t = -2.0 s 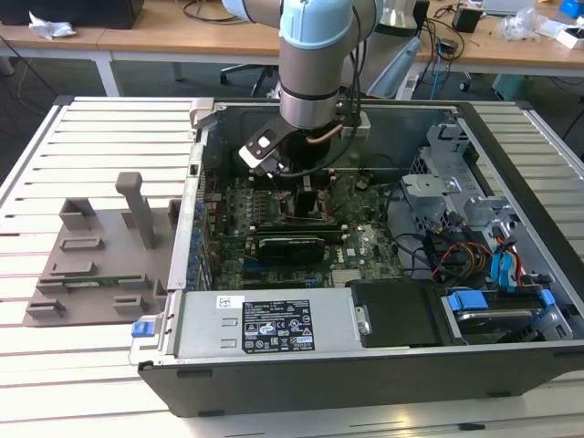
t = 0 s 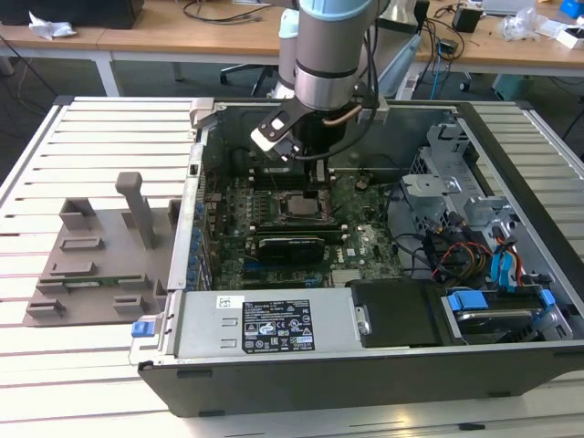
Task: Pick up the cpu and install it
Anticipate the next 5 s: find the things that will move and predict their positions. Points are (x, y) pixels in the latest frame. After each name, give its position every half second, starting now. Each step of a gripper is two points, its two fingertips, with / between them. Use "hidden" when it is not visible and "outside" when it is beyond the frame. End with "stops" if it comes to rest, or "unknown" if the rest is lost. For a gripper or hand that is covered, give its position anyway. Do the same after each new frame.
gripper: (310, 197)/(310, 197) (311, 188)/(311, 188) (313, 176)/(313, 175) (314, 167)/(314, 167) (315, 158)/(315, 157) (317, 148)/(317, 148) (317, 148)/(317, 148) (317, 148)/(317, 148) (322, 148)/(322, 148) (328, 149)/(328, 149) (333, 149)/(333, 149)

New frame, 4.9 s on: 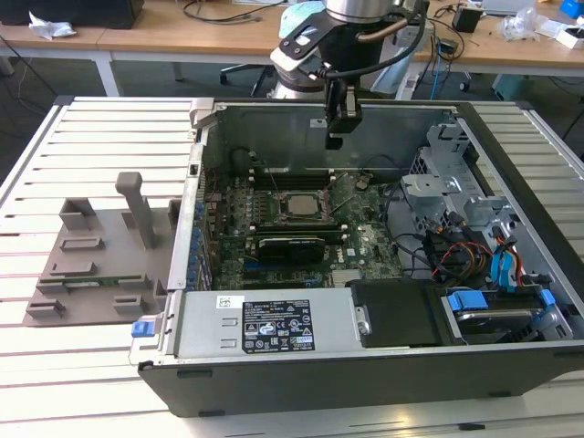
gripper: (332, 149)/(332, 149) (339, 152)/(339, 152) (342, 154)/(342, 154) (344, 158)/(344, 158) (351, 163)/(351, 163) (351, 169)/(351, 169) (352, 171)/(352, 171) (352, 173)/(352, 173) (352, 175)/(352, 174) (353, 177)/(353, 177) (354, 181)/(353, 180)

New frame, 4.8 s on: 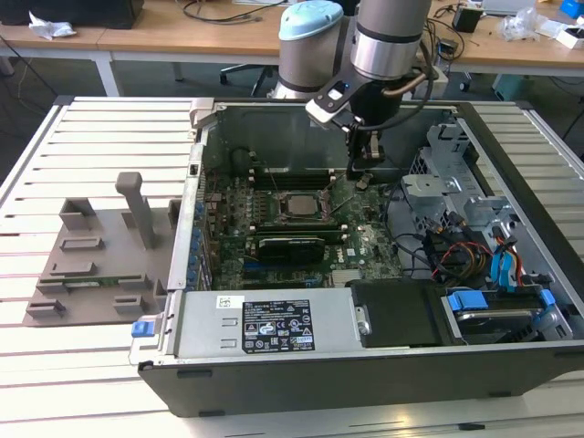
metal CPU socket retention plate: (339, 193) (339, 193) (339, 193) (339, 193) (338, 192) (332, 191) (325, 191) (310, 200) (304, 203) stops
gripper: (353, 180)/(353, 180) (357, 181)/(357, 180) (363, 183)/(363, 182) (361, 186)/(361, 186) (356, 186)/(356, 186) (348, 187)/(348, 186) (340, 187)/(340, 187) (331, 187)/(331, 187) (326, 187)/(326, 187) (320, 187)/(320, 187) (314, 188)/(314, 188)

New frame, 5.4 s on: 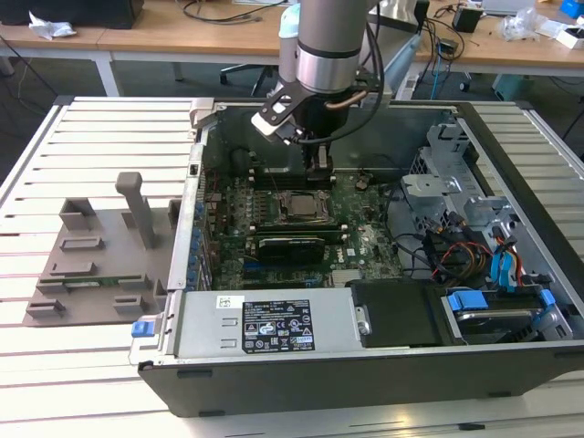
gripper: (311, 188)/(310, 188) (304, 189)/(304, 188) (300, 189)/(300, 189) (297, 189)/(297, 189) (293, 189)/(293, 189) (289, 190)/(289, 189) (285, 190)/(285, 190) (279, 191)/(279, 191) (277, 192)/(277, 192) (281, 193)/(281, 193) (286, 198)/(286, 197)

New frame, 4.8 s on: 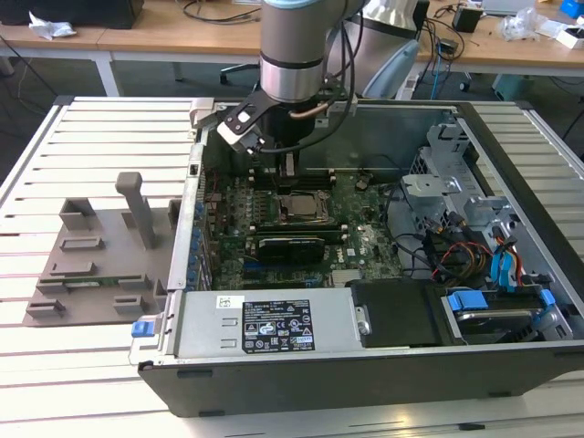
gripper: (285, 196)/(285, 195) (287, 200)/(287, 200) (289, 205)/(289, 205) (289, 207)/(289, 207) (296, 207)/(296, 207) (300, 205)/(300, 204) (300, 200)/(300, 199) (301, 196)/(301, 195) (301, 191)/(301, 191) (302, 187)/(302, 187) (302, 184)/(302, 184)

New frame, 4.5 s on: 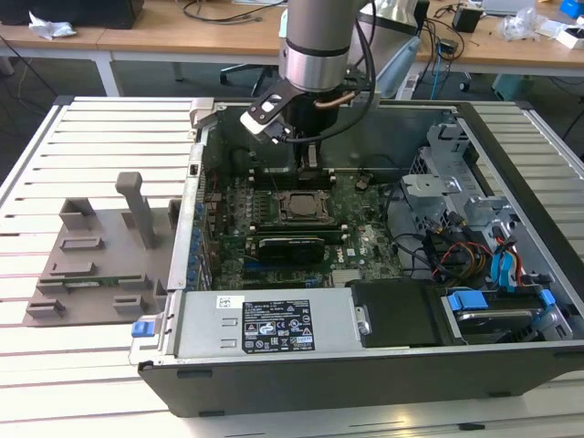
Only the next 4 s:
gripper: (302, 187)/(302, 187) (302, 184)/(302, 184) (303, 180)/(303, 180) (303, 176)/(303, 175) stops

